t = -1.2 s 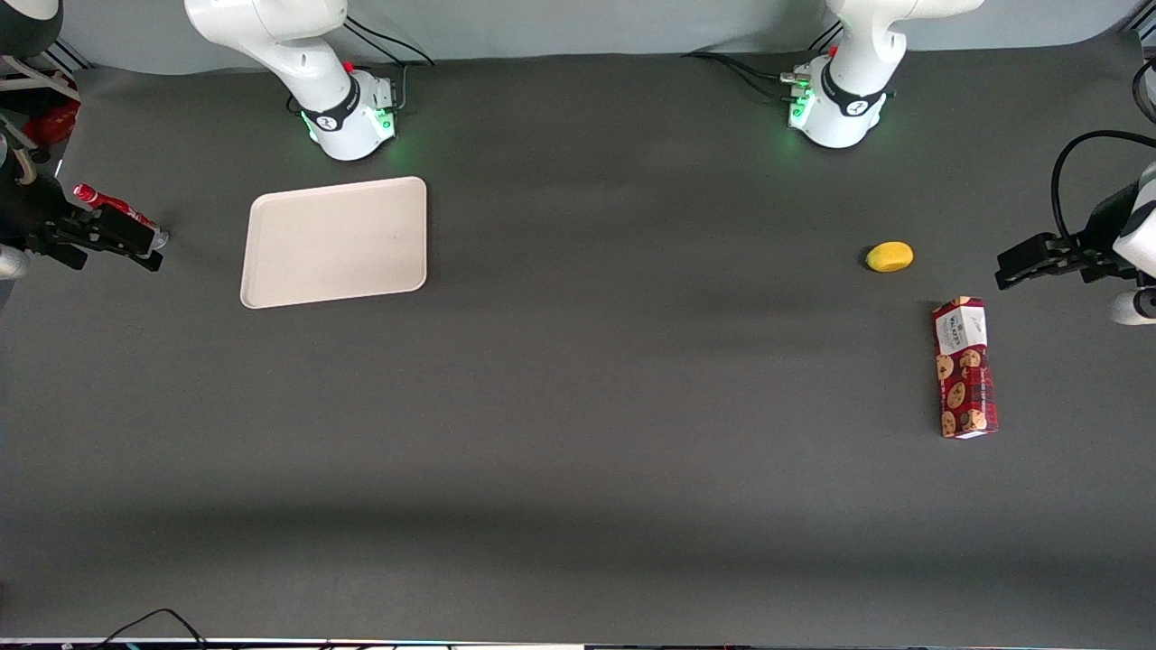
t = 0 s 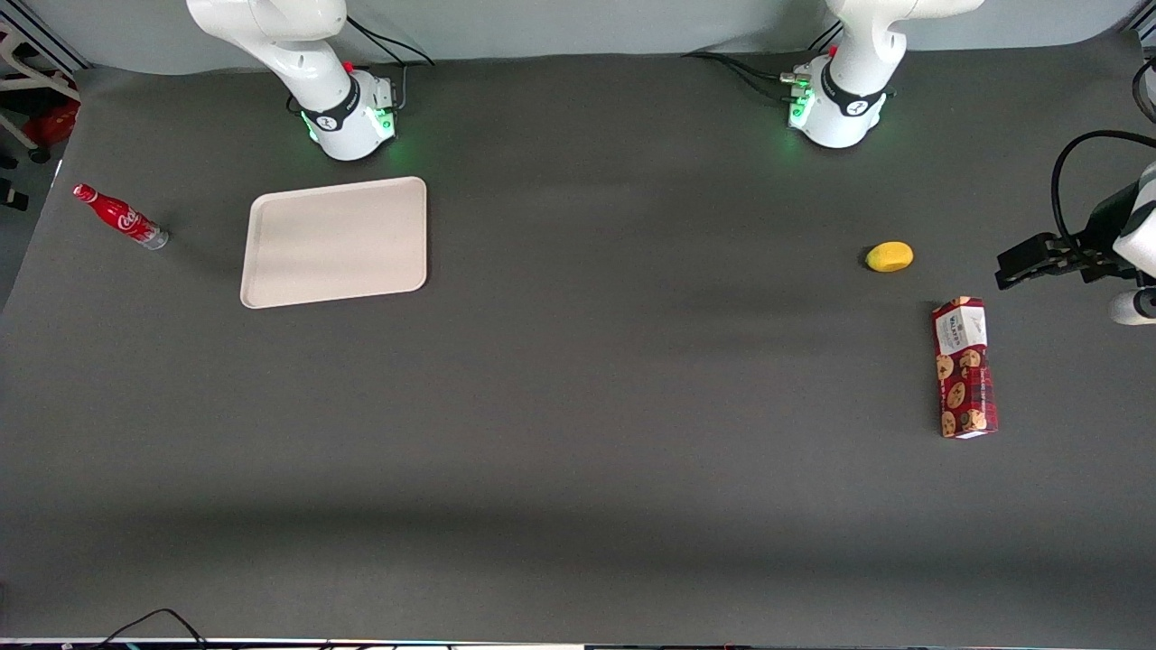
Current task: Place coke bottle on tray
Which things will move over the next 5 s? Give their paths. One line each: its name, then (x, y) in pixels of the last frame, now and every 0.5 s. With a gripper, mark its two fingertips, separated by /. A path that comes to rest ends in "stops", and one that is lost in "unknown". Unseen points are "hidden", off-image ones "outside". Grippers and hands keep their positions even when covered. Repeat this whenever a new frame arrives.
red coke bottle: (125, 218) (125, 218) (125, 218) (125, 218) (125, 218) (125, 218) (125, 218) (125, 218) (124, 218) (97, 214) (48, 218)
gripper: outside/(26, 204) outside/(37, 190) (25, 188)/(73, 187) (41, 187)/(89, 185) (56, 195)/(104, 193) (58, 193)/(106, 190) (65, 196)/(107, 194) (74, 199)/(107, 198) (88, 202)/(103, 201) (88, 201)/(103, 201) outside

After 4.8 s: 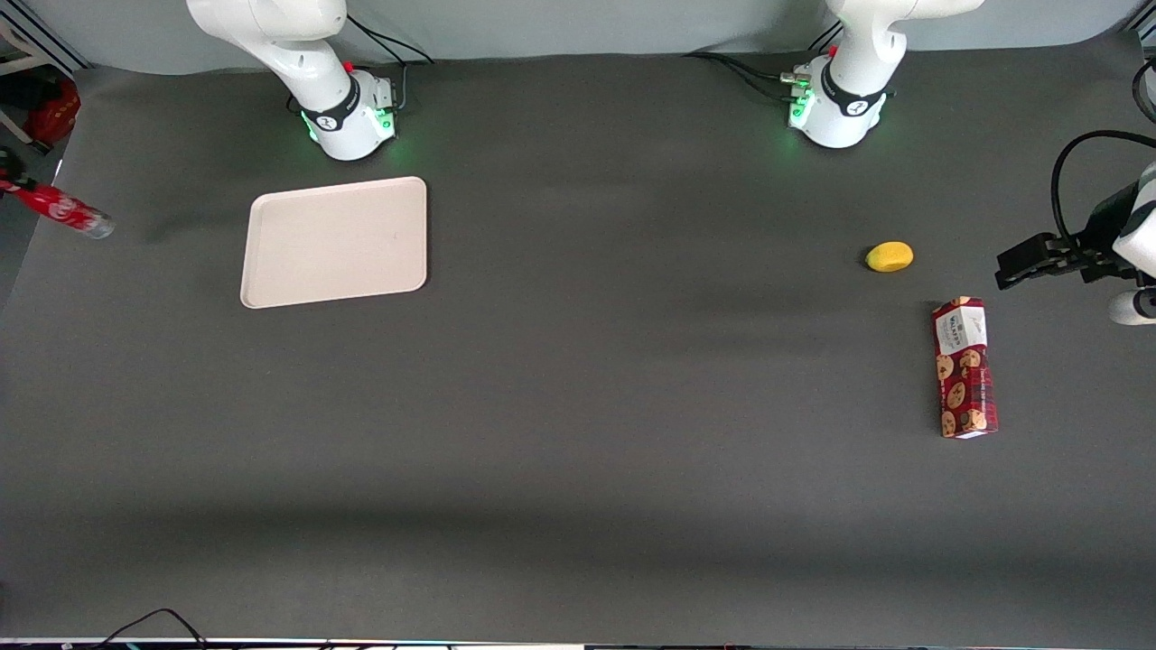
red coke bottle: (60, 208) (41, 234) (147, 243) (218, 251) (241, 254) stops
gripper: (14, 189)/(32, 187) outside/(3, 214) (95, 231)/(114, 229) (189, 235)/(206, 233) (218, 243)/(234, 241) (212, 242)/(228, 241) (189, 246)/(230, 242) (95, 248)/(151, 247) outside/(47, 250) (10, 273)/(78, 269) (22, 281)/(94, 275)

